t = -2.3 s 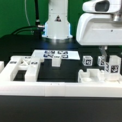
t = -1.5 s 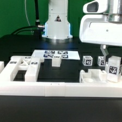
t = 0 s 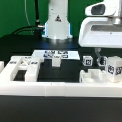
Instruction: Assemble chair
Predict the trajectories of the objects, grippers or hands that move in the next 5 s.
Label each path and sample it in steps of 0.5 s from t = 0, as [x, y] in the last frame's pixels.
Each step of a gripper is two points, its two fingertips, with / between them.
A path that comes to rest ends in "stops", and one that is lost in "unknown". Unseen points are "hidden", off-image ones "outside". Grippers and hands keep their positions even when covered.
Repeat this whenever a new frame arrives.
gripper: [104, 64]/outside [105, 65]/outside [110, 64]/[119, 63] [111, 64]/outside [110, 64]/[121, 65] [112, 64]/[119, 66] [107, 62]/outside [102, 64]/outside [101, 65]/outside [106, 65]/[119, 65] [110, 66]/[121, 66]

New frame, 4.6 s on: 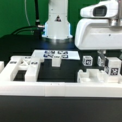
gripper: [107, 66]/[118, 65] [110, 66]/[121, 66] [110, 65]/[120, 67] [111, 65]/[119, 67] [104, 64]/outside [101, 65]/outside [102, 66]/outside [109, 66]/[119, 65] [108, 65]/[120, 66] [109, 65]/[119, 66] [110, 64]/[118, 66]

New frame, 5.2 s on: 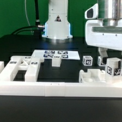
white chair leg with tags: [114, 71] [114, 71] [114, 71] [114, 71] [113, 71] [106, 70] stops
white chair seat: [102, 78] [102, 78] [102, 78] [102, 78] [100, 78] [93, 77] stops
gripper: [107, 64]/[121, 67] [105, 64]/outside [104, 66]/outside [108, 66]/outside [109, 66]/[120, 66] [101, 65]/[112, 66] [90, 54]/[114, 56] [76, 46]/[99, 46] [65, 46]/[86, 46] [52, 51]/[71, 52] [41, 51]/[60, 52]

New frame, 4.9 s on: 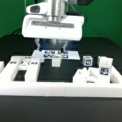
white chair leg with tags: [57, 60] [57, 60] [57, 60] [57, 60] [57, 60] [57, 60] [57, 60] [57, 60] [57, 60] [60, 58] [64, 53]
gripper: [43, 51]/[61, 52] [45, 52]/[64, 52] [47, 54]/[65, 53] [47, 53]/[64, 53] [45, 55]/[62, 56] [48, 58]/[65, 59] [48, 56]/[65, 56] [48, 60]/[66, 60] [53, 61]/[62, 61] [58, 54]/[66, 54] [60, 52]/[68, 53]

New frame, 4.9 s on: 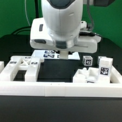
white chair leg with tags: [64, 54] [65, 51] [67, 52] [67, 57] [71, 58] [75, 58] [78, 60] [81, 61] [81, 63] stops
gripper: [60, 52]/[68, 53] [62, 46]/[71, 46] [61, 52]/[71, 52] [62, 50]/[72, 50] [64, 49]/[75, 49] [77, 45]/[88, 45] [78, 45]/[89, 45] [77, 50]/[88, 50] [77, 53]/[87, 53] [74, 55]/[91, 55] [66, 52]/[90, 52]

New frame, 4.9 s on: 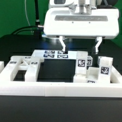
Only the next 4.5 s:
white chair leg with tags: [105, 69] [105, 69] [105, 69] [105, 69] [105, 69] [105, 69] [108, 68] [113, 68] [113, 69] [114, 69]
white chair seat: [92, 77] [92, 77] [92, 77] [92, 77] [92, 77] [92, 77] [95, 76] [100, 77] [101, 77] [101, 78]
white chair leg with tags: [81, 64] [81, 64] [81, 64] [81, 64] [81, 64] [80, 64] [83, 65] [87, 66] [89, 67] [89, 68]
gripper: [68, 53]/[92, 54] [64, 49]/[88, 49] [66, 50]/[91, 50] [68, 57]/[92, 57] [70, 58]/[90, 58] [75, 58]/[86, 58] [77, 58]/[87, 59] [80, 59]/[88, 60] [83, 60]/[87, 61] [81, 59]/[98, 62]

